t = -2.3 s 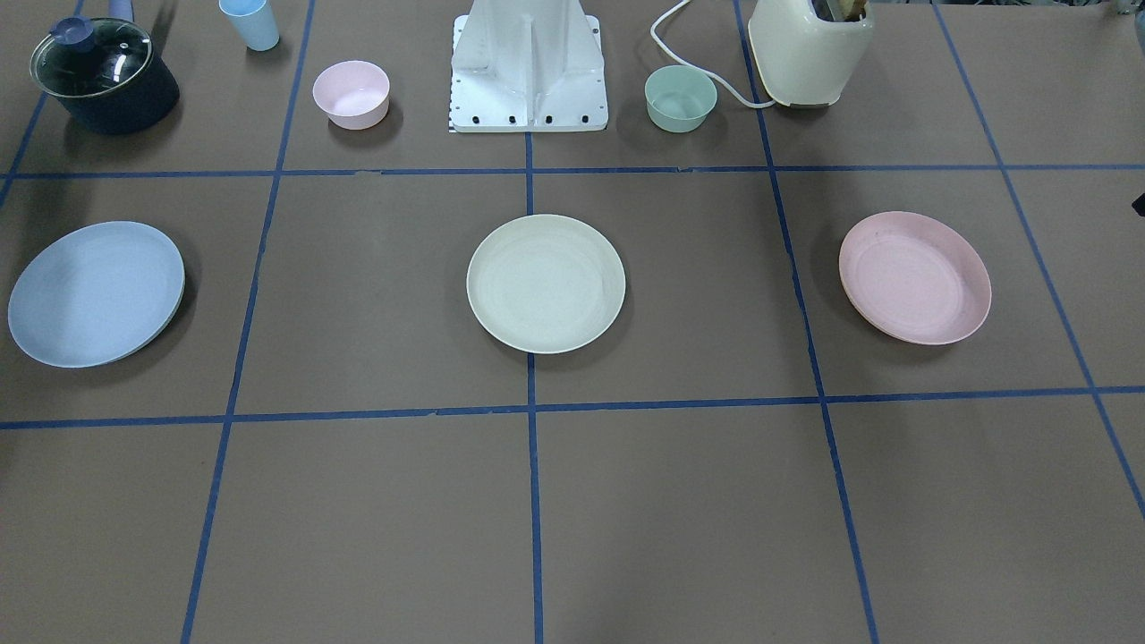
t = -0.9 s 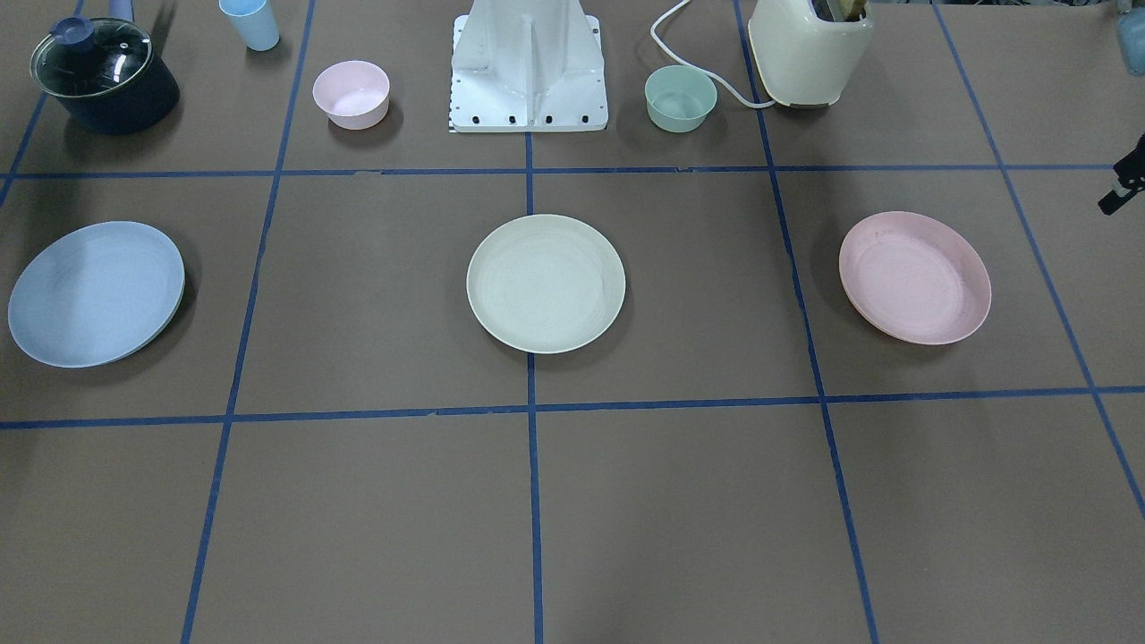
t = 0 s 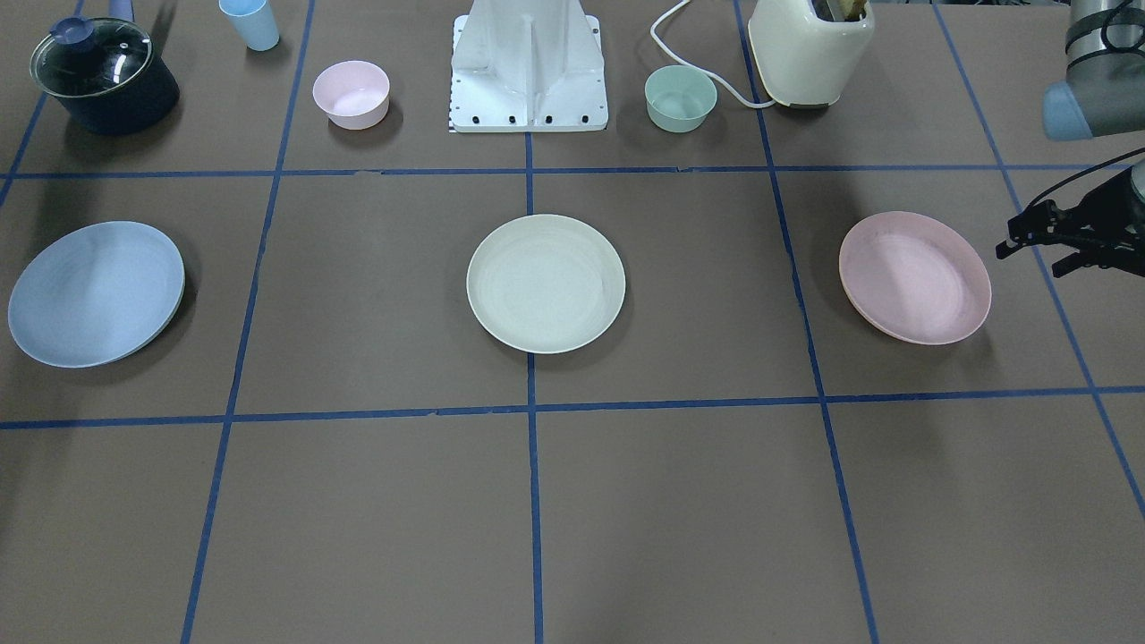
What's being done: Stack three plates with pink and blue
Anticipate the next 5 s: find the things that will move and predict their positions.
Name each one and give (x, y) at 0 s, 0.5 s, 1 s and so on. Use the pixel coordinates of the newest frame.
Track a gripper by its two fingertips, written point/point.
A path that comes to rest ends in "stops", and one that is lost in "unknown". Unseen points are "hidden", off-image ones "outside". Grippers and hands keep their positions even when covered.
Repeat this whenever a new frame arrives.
pink plate: (914, 277) (914, 277) (914, 277) (911, 277) (906, 276) (856, 275) (790, 274) (715, 268) (638, 261) (560, 254) (551, 262)
robot's left gripper: (1050, 273)/(998, 255) (1021, 292)/(971, 281) (1008, 297)/(963, 287) (992, 296)/(957, 288) (980, 295)/(956, 289) (953, 287)/(950, 286) (877, 287)/(875, 286) (727, 252)/(725, 251) (656, 259)/(653, 258) (631, 265)/(628, 264) (625, 271)/(623, 270)
robot's right gripper: outside outside outside outside outside outside outside outside stops

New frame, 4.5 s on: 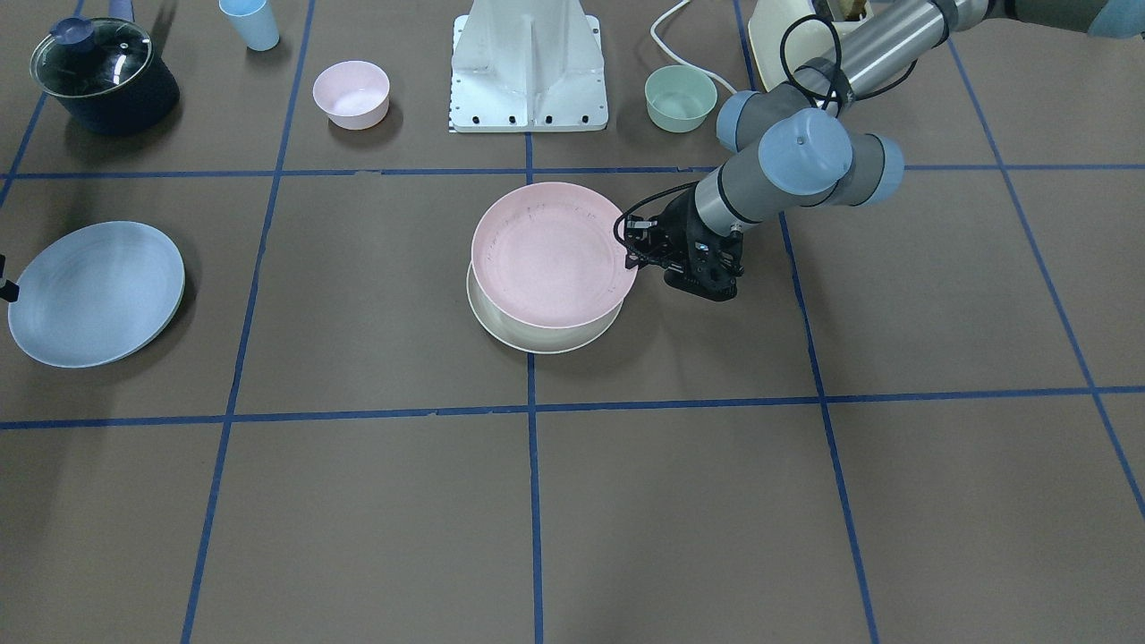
pink plate: (555, 254) (550, 262) (547, 270) (546, 275) stops
blue plate: (97, 293) (97, 293) (97, 293) (97, 293) (97, 293) (97, 293) (101, 295) (112, 298) (124, 302) (251, 299) (411, 296)
robot's left gripper: (630, 265)/(628, 264) (625, 271)/(622, 271) (620, 277)/(618, 276) (619, 279)/(616, 278) (638, 286)/(598, 274) (665, 275)/(616, 257) (671, 272)/(622, 253) (674, 271)/(624, 252) (674, 270)/(623, 250) (696, 271)/(646, 252) (752, 281)/(701, 261)
robot's right gripper: outside (0, 283)/outside (1, 283)/outside (1, 283)/outside (2, 282)/outside (5, 285)/outside (21, 296)/outside (39, 301)/outside (29, 301)/(25, 302) (124, 301)/(121, 301) (329, 287)/(326, 287)

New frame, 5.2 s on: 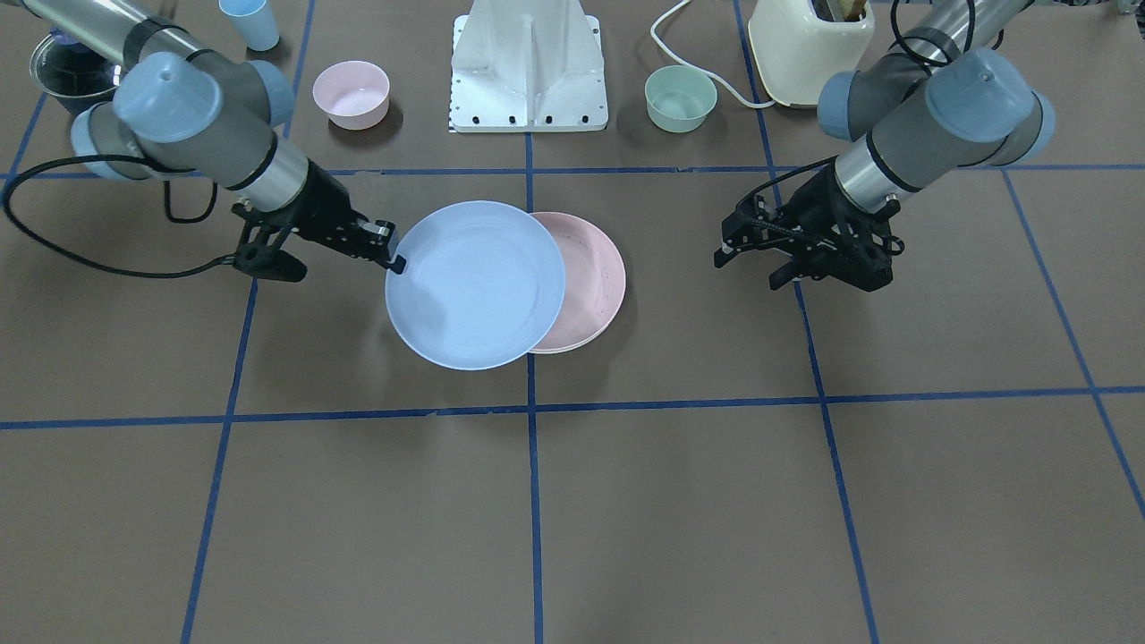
blue plate: (474, 284) (499, 276) (523, 268) (544, 262) (544, 269) stops
robot's left gripper: (767, 285)/(717, 264) (773, 286)/(722, 265) (777, 285)/(722, 262) (777, 285)/(722, 262) (779, 284)/(725, 261) (852, 286)/(796, 261) (1001, 289)/(939, 261) outside/(1089, 262) outside/(1126, 257) outside/(1123, 244) outside/(1122, 247)
robot's right gripper: (393, 265)/(391, 264) (452, 242)/(450, 242) (465, 240)/(463, 240) (467, 241)/(465, 241) (476, 248)/(441, 244) (377, 287)/(322, 278) (111, 298)/(41, 299) outside outside outside outside

